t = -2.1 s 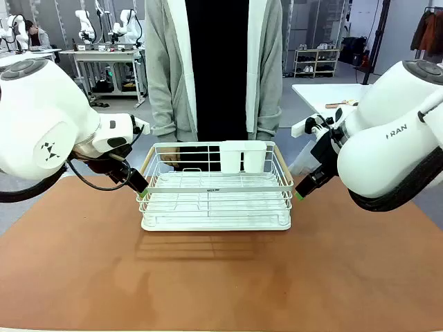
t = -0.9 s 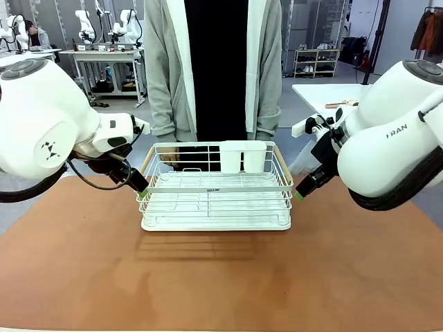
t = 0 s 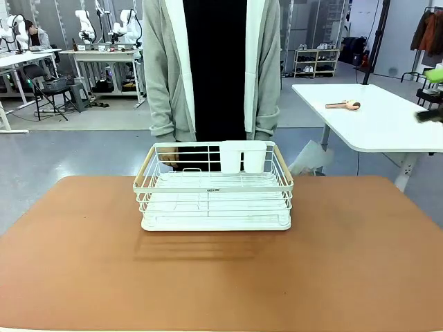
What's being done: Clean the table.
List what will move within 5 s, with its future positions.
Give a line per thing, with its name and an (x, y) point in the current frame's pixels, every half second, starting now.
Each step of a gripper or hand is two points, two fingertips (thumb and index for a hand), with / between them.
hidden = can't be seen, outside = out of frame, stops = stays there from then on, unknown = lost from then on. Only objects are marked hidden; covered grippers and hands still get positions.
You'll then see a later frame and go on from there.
pink-handled lint roller: (344, 105) (344, 105) (344, 105) (344, 105) (344, 105) (331, 104) (308, 103) (257, 103) (206, 100) (151, 102) (113, 118)
hand on the left: (178, 160)/(176, 167) (178, 160)/(176, 167) (180, 161)/(179, 169) (217, 153)/(215, 160) (254, 145)/(251, 152) (265, 140)/(262, 147) (260, 137)/(258, 145) (243, 115)/(245, 122) (204, 101)/(202, 106) (150, 101)/(143, 108) (111, 112)/(100, 113)
hand on the right: outside outside (252, 150)/(254, 159) (284, 129)/(288, 135) (315, 109)/(322, 112) (319, 100)/(326, 103) (303, 99)/(310, 105) (264, 97)/(266, 102) (226, 93)/(223, 102) (250, 141)/(255, 150) (284, 159)/(288, 166)
robot's right gripper: (427, 121)/(442, 81) outside outside stops

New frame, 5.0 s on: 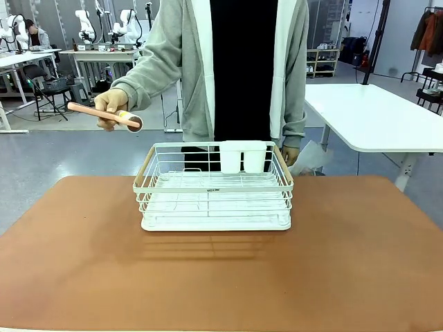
pink-handled lint roller: (113, 118) (110, 119) (101, 119) (97, 118) (91, 121) (84, 123) (82, 124) stops
hand on the left: (111, 112)/(100, 113) (107, 113)/(96, 114) (98, 112)/(85, 113) (93, 112)/(81, 113) (88, 114)/(75, 116) (81, 116)/(68, 117) (79, 117)/(67, 118) (76, 117)/(65, 119) (83, 128)/(75, 137) (137, 164)/(130, 169) (138, 165)/(133, 171)
hand on the right: (284, 159)/(288, 166) (277, 160)/(281, 166) (265, 156)/(268, 164) outside outside outside outside outside outside (264, 161)/(268, 168) (270, 162)/(275, 169)
robot's left gripper: outside outside outside (25, 90)/(11, 126) (58, 98)/(41, 130) (70, 104)/(56, 133) (68, 113)/(62, 126) (66, 116)/(65, 119) (65, 116)/(62, 123) stops

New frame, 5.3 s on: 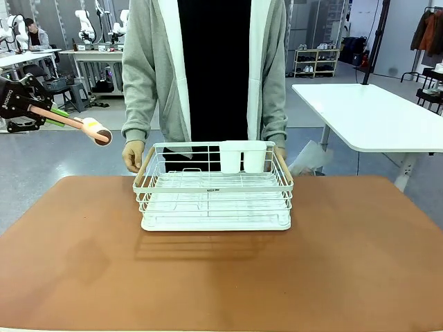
pink-handled lint roller: (80, 127) (80, 127) (80, 127) (80, 127) (80, 127) (104, 139) (129, 152) (148, 163) (158, 171) (168, 180) (180, 188)
white wire dish rack: (214, 188) (215, 184) (218, 166) (221, 142) (219, 134) (214, 130) (210, 126) (209, 124) (213, 125) stops
hand on the left: (139, 166)/(135, 172) (155, 163)/(144, 168) (165, 150)/(150, 156) (165, 122)/(154, 137) (174, 129)/(159, 134) (171, 124)/(158, 130) (169, 119)/(156, 126) (168, 117)/(157, 124) (171, 118)/(160, 124) stops
hand on the right: (274, 163)/(279, 170) (272, 162)/(285, 168) (273, 151)/(289, 156) (280, 127)/(292, 141) (276, 127)/(284, 137) (267, 124)/(276, 133) (259, 120)/(268, 128) (254, 119)/(264, 126) (256, 120)/(266, 125) stops
robot's left gripper: (66, 116)/(63, 123) (66, 116)/(63, 123) (66, 116)/(63, 123) (66, 116)/(63, 123) (66, 116)/(63, 123) (69, 119)/(65, 126) (108, 124)/(103, 128) (139, 150)/(134, 154) (142, 151)/(137, 154) (160, 164)/(155, 167) (173, 181)/(168, 183)

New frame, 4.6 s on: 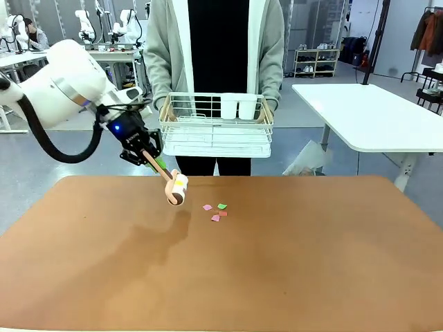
pink-handled lint roller: (170, 181) (182, 190) (194, 199) (232, 202) (250, 190) (231, 154) (161, 132) (55, 131) (53, 143) stops
white wire dish rack: (217, 125) (215, 126) (213, 127) (215, 128) (217, 128) (217, 129) (214, 128) (210, 127) (201, 124) (201, 132) (213, 176)
pink paper scrap: (207, 207) hidden hidden (233, 196) hidden hidden hidden hidden hidden hidden hidden
pink paper scrap: (215, 218) (215, 218) (215, 218) (234, 209) hidden hidden hidden (78, 147) (73, 160) stops
green paper scrap: (222, 206) (222, 206) (222, 206) hidden (265, 193) (249, 160) (183, 141) (84, 142) (80, 154) stops
hand on the left: (174, 120)/(165, 124) (172, 120)/(163, 125) (170, 121)/(161, 126) (172, 122)/(163, 127) (174, 123)/(164, 129) (173, 125)/(162, 131) (170, 124)/(159, 130) (166, 121)/(156, 128) (156, 114)/(147, 127) (154, 123)/(144, 135) (151, 160)/(143, 165)
hand on the right: (258, 122)/(268, 124) (256, 122)/(266, 126) (254, 122)/(264, 127) (254, 124)/(265, 128) (255, 124)/(266, 128) (255, 125)/(266, 129) (253, 124)/(263, 129) (251, 121)/(261, 127) (246, 119)/(255, 127) (250, 125)/(260, 135) (267, 165)/(282, 167)
robot's left gripper: (164, 168)/(159, 171) (175, 184)/(169, 186) (187, 187)/(182, 190) (229, 191)/(223, 194) (244, 186)/(239, 189) (232, 128)/(226, 132) (163, 116)/(157, 119) (51, 114)/(43, 115) (48, 126)/(39, 127) stops

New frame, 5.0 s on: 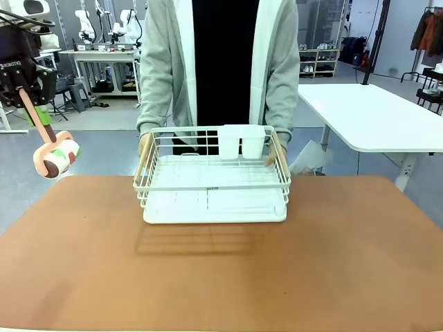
pink-handled lint roller: (51, 141) (51, 141) (51, 141) (52, 141) (73, 124) (77, 148) (75, 175) (79, 190) (80, 201) (79, 207) (78, 214)
white wire dish rack: (213, 176) (211, 193) stops
pink paper scrap: hidden hidden hidden hidden hidden (88, 164) (84, 184) (88, 198) (89, 207) stops
pink paper scrap: (72, 158) (72, 158) (72, 158) (73, 158) (72, 136) (72, 159) (68, 184) (72, 198) (73, 206) stops
green paper scrap: (79, 152) (79, 152) (79, 152) (79, 152) hidden hidden hidden hidden hidden hidden (85, 202)
hand on the left: (151, 160)/(143, 165) (148, 172)/(139, 177) (171, 165)/(169, 172) (184, 164)/(180, 172) (161, 158)/(159, 165) (163, 157)/(161, 164) (178, 157)/(176, 164) stops
hand on the right: (267, 165)/(282, 167) (284, 176)/(294, 188) (278, 164)/(283, 171) (266, 161)/(269, 169) (234, 154)/(237, 162) (233, 154)/(237, 162) (250, 155)/(254, 163) (258, 156)/(260, 164) outside outside outside
robot's left gripper: (46, 124)/(38, 125) (46, 124)/(38, 125) (46, 124)/(38, 125) (46, 124)/(38, 125) (69, 111)/(61, 114) (75, 133)/(72, 138) (66, 166)/(65, 171) (75, 179)/(73, 184) (76, 177)/(67, 196) (72, 179)/(61, 197) (60, 174)/(41, 195)

